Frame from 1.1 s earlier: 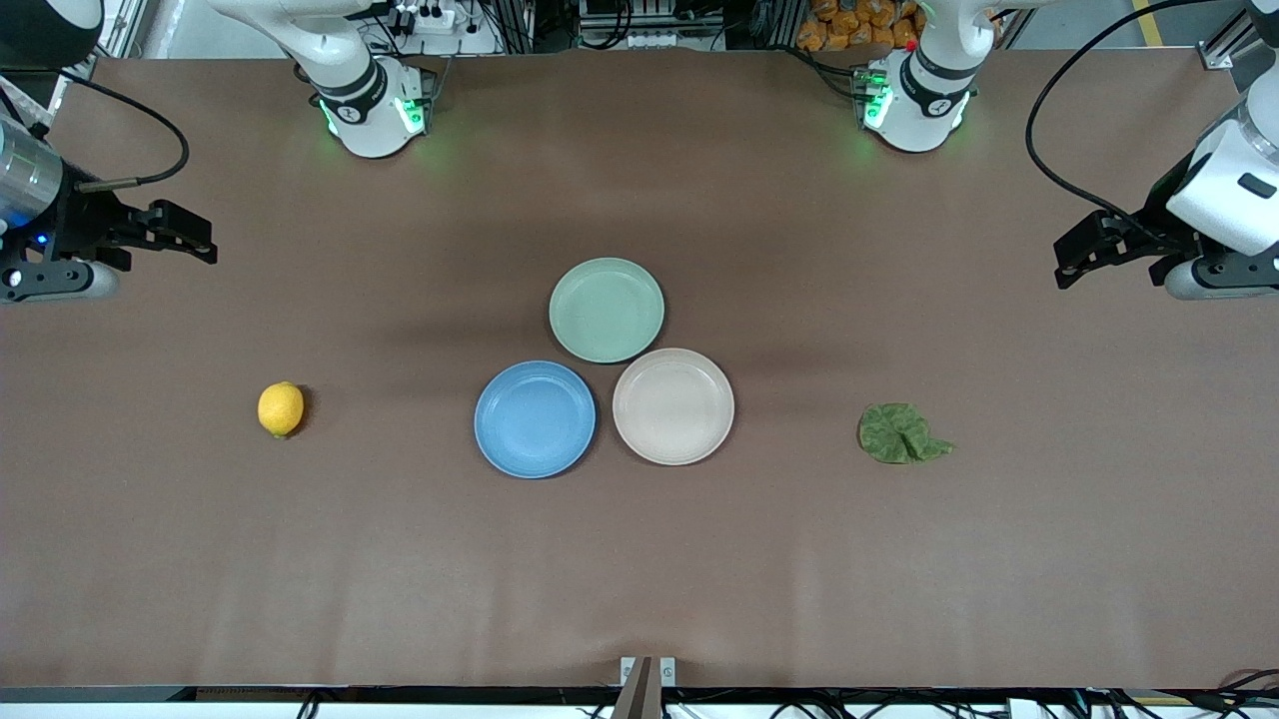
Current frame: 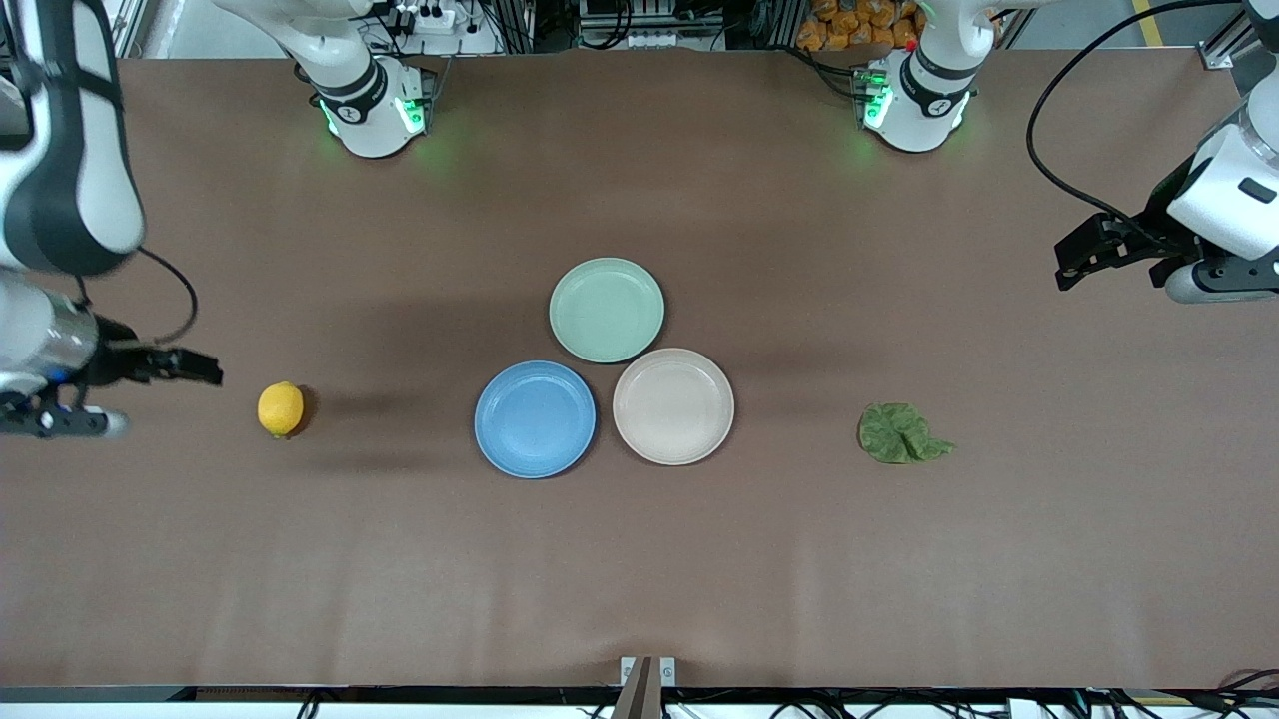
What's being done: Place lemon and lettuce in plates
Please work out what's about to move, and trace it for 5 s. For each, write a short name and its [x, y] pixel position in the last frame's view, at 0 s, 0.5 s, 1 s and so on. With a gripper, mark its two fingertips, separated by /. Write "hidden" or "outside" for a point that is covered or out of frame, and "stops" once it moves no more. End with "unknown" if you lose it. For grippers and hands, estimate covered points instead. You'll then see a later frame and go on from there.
yellow lemon: [282, 409] [282, 409] [282, 409] [290, 412] [338, 415] [488, 412] [525, 410] stops
green lettuce leaf: [901, 433] [901, 433] [901, 433] [901, 433] [901, 433] [901, 433] [901, 433] hidden hidden hidden [690, 421]
robot's left gripper: [1063, 284]/[1149, 280] [1040, 317]/[1119, 316] [997, 371]/[1067, 372] [954, 396]/[1016, 397] [924, 406]/[981, 409] [895, 412]/[947, 417] [884, 425]/[926, 432] [899, 437]/[903, 438] [890, 435]/[892, 435] [785, 404]/[787, 403] [684, 405]/[686, 404]
robot's right gripper: [151, 376]/[216, 378] [204, 424]/[260, 424] [250, 413]/[300, 414] [271, 419]/[304, 419] [317, 426]/[349, 429] [473, 416]/[505, 424] [510, 413]/[541, 422] [488, 421]/[536, 437] [286, 408]/[343, 424] [119, 308]/[192, 315] [119, 278]/[198, 284]

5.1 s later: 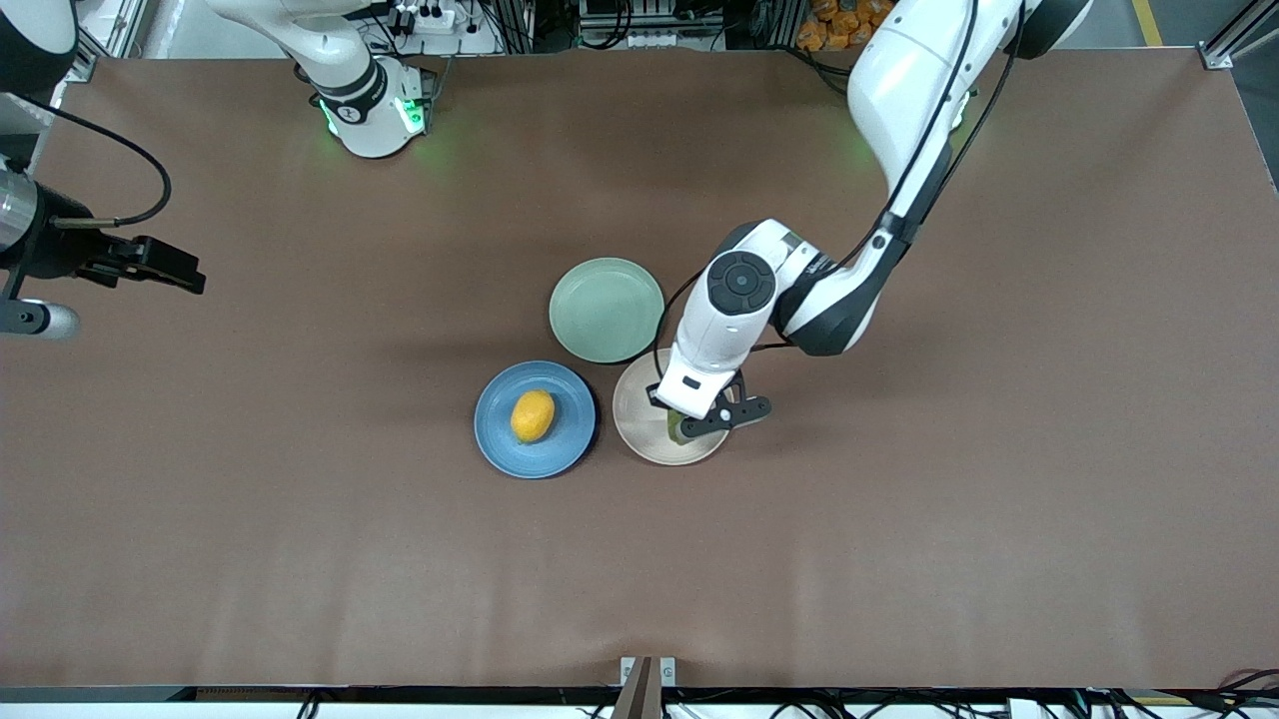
robot's left gripper: [676, 407]/[678, 406] [661, 420]/[665, 419] [686, 420]/[727, 407] [836, 368]/[910, 348] [1015, 284]/[1100, 270] [1050, 248]/[1135, 238] [1042, 267]/[1123, 257] [1039, 277]/[1119, 267] [1042, 278]/[1123, 268] [1055, 283]/[1139, 275] [1067, 281]/[1154, 276]

